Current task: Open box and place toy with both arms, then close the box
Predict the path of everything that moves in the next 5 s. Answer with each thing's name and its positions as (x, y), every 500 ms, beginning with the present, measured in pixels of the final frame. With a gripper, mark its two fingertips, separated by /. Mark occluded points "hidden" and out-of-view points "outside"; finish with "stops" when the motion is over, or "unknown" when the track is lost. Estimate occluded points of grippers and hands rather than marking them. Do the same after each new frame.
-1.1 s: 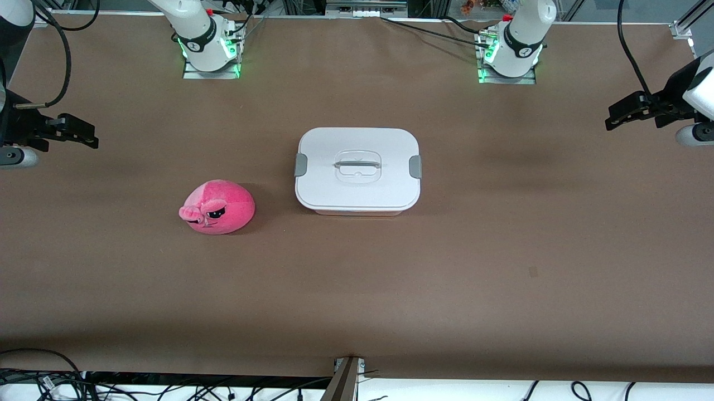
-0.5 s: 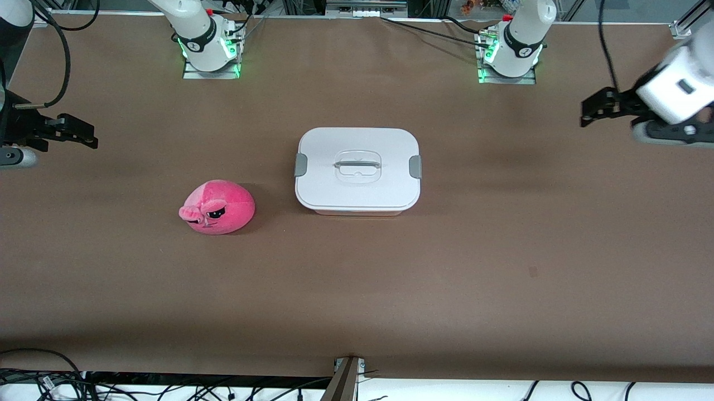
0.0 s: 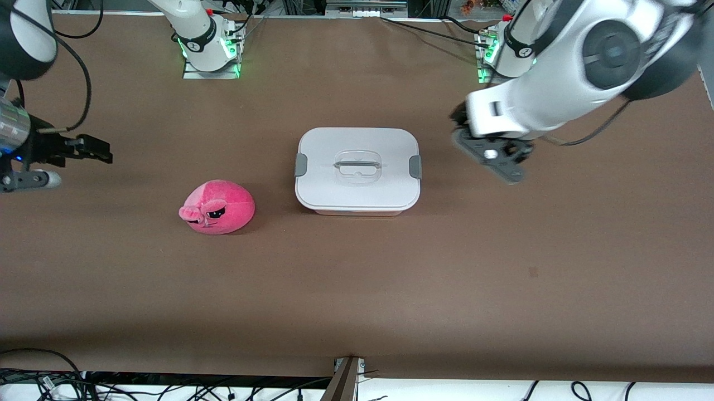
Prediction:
pink plush toy: (218, 207) (218, 207) (218, 207) (218, 207) (220, 207) (219, 212) (247, 195) (278, 176) (302, 173) (326, 176) (353, 179)
white box lid with handle: (358, 168) (358, 168) (358, 168) (359, 167) (361, 164) (391, 163) (451, 183) (515, 207) (533, 214) (521, 211) (504, 205)
robot's left gripper: (459, 130)/(493, 156) (365, 128)/(382, 161) (353, 151)/(357, 181) (357, 159)/(358, 170) (358, 158)/(358, 161) (384, 146)/(385, 149) (458, 179)/(459, 182) (538, 204)/(539, 207) (535, 207)/(535, 210) (532, 206)/(533, 210) (510, 199)/(511, 202)
robot's right gripper: (66, 162)/(109, 159) (131, 194)/(168, 187) (170, 203)/(203, 195) (184, 199)/(216, 191) (195, 205)/(218, 199) (203, 210)/(207, 209) (218, 184)/(221, 182) (275, 154)/(277, 151) (305, 158)/(306, 155) (331, 171)/(338, 159) (323, 162)/(353, 142)

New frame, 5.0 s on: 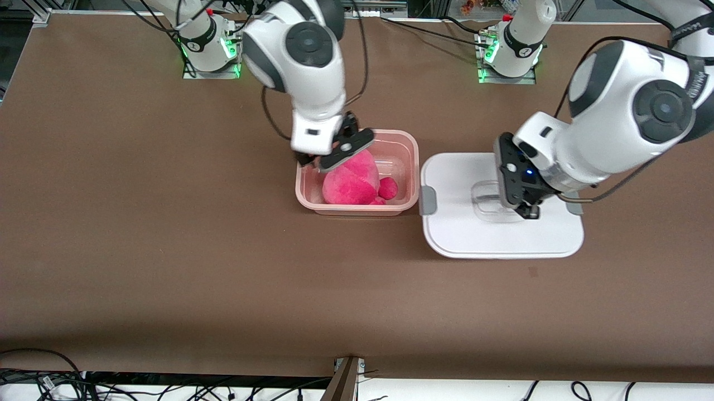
white box lid with handle: (502, 205) (426, 171) (360, 166) stops
robot's left gripper: (504, 197)/(504, 200) (432, 165)/(432, 168) (353, 158)/(353, 161) (357, 165)/(357, 167) (358, 163)/(358, 165) (358, 162)/(358, 164) (369, 151)/(371, 171) (436, 140)/(466, 171) (550, 159)/(601, 171) (577, 166)/(622, 164) (578, 164)/(620, 161)
robot's right gripper: (311, 165)/(343, 146) (192, 192)/(234, 185) (117, 193)/(161, 194) (58, 172)/(102, 178) (41, 141)/(85, 149) (51, 136)/(96, 141) stops

